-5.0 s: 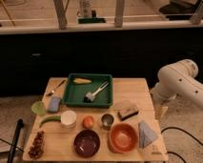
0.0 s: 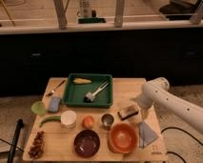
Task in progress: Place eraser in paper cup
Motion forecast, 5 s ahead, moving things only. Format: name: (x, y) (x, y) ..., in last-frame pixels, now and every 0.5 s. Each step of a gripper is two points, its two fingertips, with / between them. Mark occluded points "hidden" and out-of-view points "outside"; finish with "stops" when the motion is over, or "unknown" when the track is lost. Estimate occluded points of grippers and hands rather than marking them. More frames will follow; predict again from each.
whiteboard eraser: (128, 113) (128, 113) (128, 113) (128, 113) (128, 113) (124, 111) (121, 110) (118, 108) (115, 106) (112, 105) (108, 103)
robot's right gripper: (143, 119)/(132, 102) (142, 119)/(131, 102) (137, 120)/(125, 103) (135, 121)/(123, 105) (131, 117)/(126, 111) (129, 113)/(128, 112) (133, 106)/(132, 105) (132, 102)/(131, 101) (124, 101)/(123, 100) (117, 101)/(116, 100) (110, 102)/(109, 101)

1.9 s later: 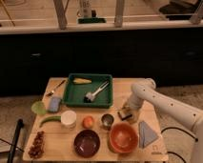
whiteboard eraser: (128, 113) (125, 111) (122, 110) (119, 108) (115, 107) (112, 105) (109, 104) (103, 105) (95, 107) (88, 109) (81, 111)
robot's right gripper: (131, 118)/(125, 110) (129, 114)/(128, 113) (131, 108)/(131, 107) (134, 102)/(133, 100) (126, 101)/(125, 100) (118, 101)/(117, 100) (112, 102)/(111, 101) (103, 103)/(102, 102) (96, 104)/(94, 104) (87, 106)/(86, 106) (81, 109)/(79, 108)

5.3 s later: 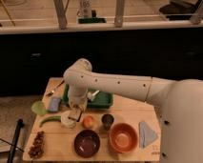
whiteboard eraser: (76, 112) (73, 114) (71, 116) (69, 117) (68, 116) stops
robot's right gripper: (77, 111)/(76, 110) (73, 114)/(72, 113) (71, 115)/(70, 115) (69, 117)/(68, 116) (69, 117)/(66, 117) (74, 116)/(58, 115) (78, 115)/(54, 114) (78, 115)/(55, 114) (79, 114)/(55, 114) (78, 113)/(55, 113) (77, 113)/(53, 113)

